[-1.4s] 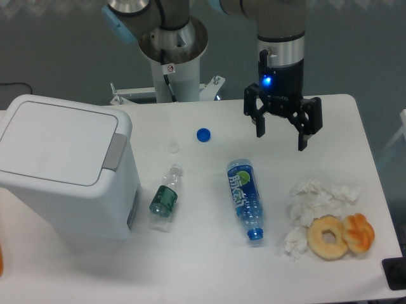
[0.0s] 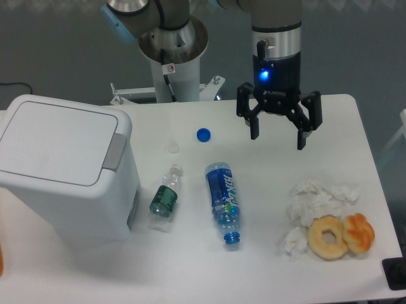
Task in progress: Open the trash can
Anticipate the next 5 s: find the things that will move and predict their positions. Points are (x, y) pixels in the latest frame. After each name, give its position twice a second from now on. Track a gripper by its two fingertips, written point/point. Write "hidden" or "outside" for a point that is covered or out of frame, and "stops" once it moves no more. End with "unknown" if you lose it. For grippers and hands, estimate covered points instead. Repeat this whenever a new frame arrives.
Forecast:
blue plastic bottle: (223, 201) (227, 200) (234, 199) (242, 197) (239, 198) (233, 199) (237, 199) (241, 198) (242, 198) (234, 199) (231, 199)
gripper: (299, 147)/(257, 137) (296, 148)/(248, 142) (284, 155)/(234, 147) (278, 152)/(226, 145) (236, 164)/(185, 154) (188, 185)/(140, 170) (186, 183)/(140, 169) (178, 172)/(133, 156) (170, 168)/(125, 151) (161, 166)/(117, 149) (162, 169)/(118, 152)

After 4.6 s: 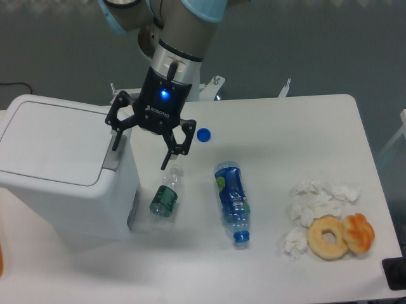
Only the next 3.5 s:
white trash can lid: (56, 143) (56, 143) (56, 143) (56, 143) (56, 143) (56, 143) (53, 140) (23, 119)
gripper: (162, 166)/(117, 149) (162, 169)/(117, 152) (162, 171)/(118, 153) (163, 172)/(119, 155) (163, 173)/(119, 156) stops

